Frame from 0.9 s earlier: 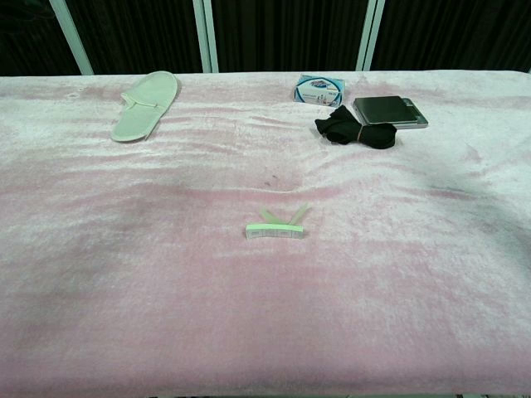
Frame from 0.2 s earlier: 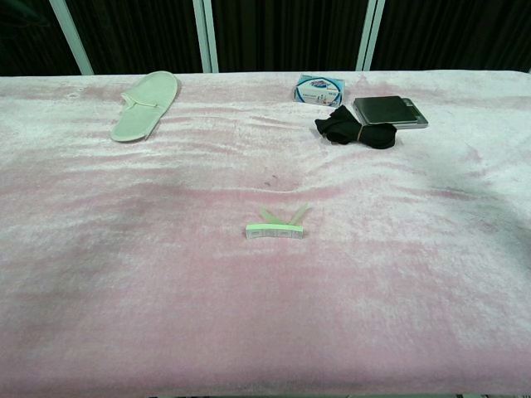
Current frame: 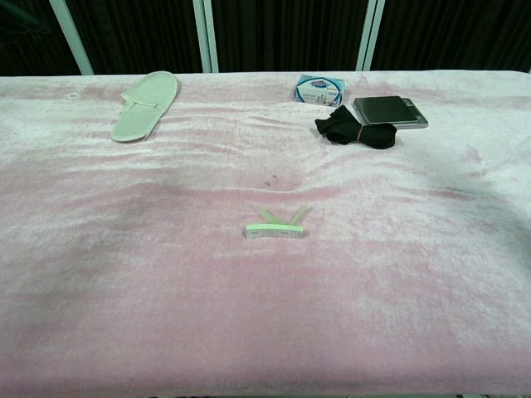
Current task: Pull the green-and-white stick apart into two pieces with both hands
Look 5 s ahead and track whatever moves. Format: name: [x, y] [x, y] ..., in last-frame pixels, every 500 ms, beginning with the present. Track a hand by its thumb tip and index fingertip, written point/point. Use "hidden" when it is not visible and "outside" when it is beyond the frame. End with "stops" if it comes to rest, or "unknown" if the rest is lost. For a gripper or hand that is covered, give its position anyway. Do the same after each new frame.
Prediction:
green-and-white sticky note pad: [274, 227] [274, 227] [274, 227] [274, 227] [274, 227] [273, 227] [274, 227] [280, 221] [276, 169] [280, 146] [287, 145]
small green paper strip: [299, 215] [299, 215] [299, 215] [299, 215] [299, 215] [299, 215] [299, 215] [309, 216] [307, 165] [313, 141] [319, 138]
left robot hand: outside [43, 144]/[94, 65] [175, 180]/[220, 117] [235, 225]/[272, 175] [252, 240]/[280, 204] [252, 237]/[269, 214] [255, 228]/[260, 218] [263, 218]/[265, 212] [260, 165]/[263, 160] [264, 142]/[267, 136] [270, 141]/[273, 135]
right robot hand: outside outside outside outside outside outside outside outside outside [438, 123]/[383, 55] [384, 131]/[340, 82]

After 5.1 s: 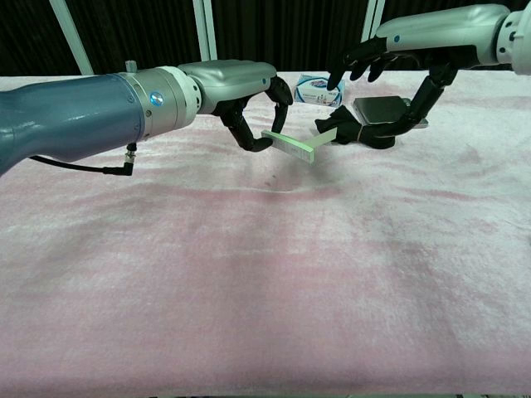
green-and-white sticky note pad: [288, 146] [295, 151] [296, 153] [295, 153] [295, 154] [298, 157] [300, 158] [294, 140] [238, 143] [220, 171] [226, 191]
small green paper strip: [320, 138] [327, 144] [329, 145] [329, 147] [329, 148] [329, 150] [333, 153] [339, 133] [409, 130] [403, 186] [396, 212]
left robot hand: [271, 142]/[275, 135] [278, 146]/[281, 140] [280, 148]/[282, 142] [279, 148]/[281, 143] [278, 149]/[280, 143] [281, 151]/[284, 146] [283, 151]/[285, 146] [273, 144]/[276, 137] [222, 139]/[225, 134] [201, 171]/[211, 156] [174, 194]/[206, 133]
right robot hand: [370, 133]/[329, 89] [351, 146]/[318, 118] [340, 156]/[322, 140] [334, 151]/[324, 143] [329, 149]/[325, 144] [326, 152]/[324, 148] [326, 156]/[326, 153] [351, 130]/[350, 125] [417, 126]/[416, 123] [414, 184]/[403, 170] [426, 211]/[374, 156]

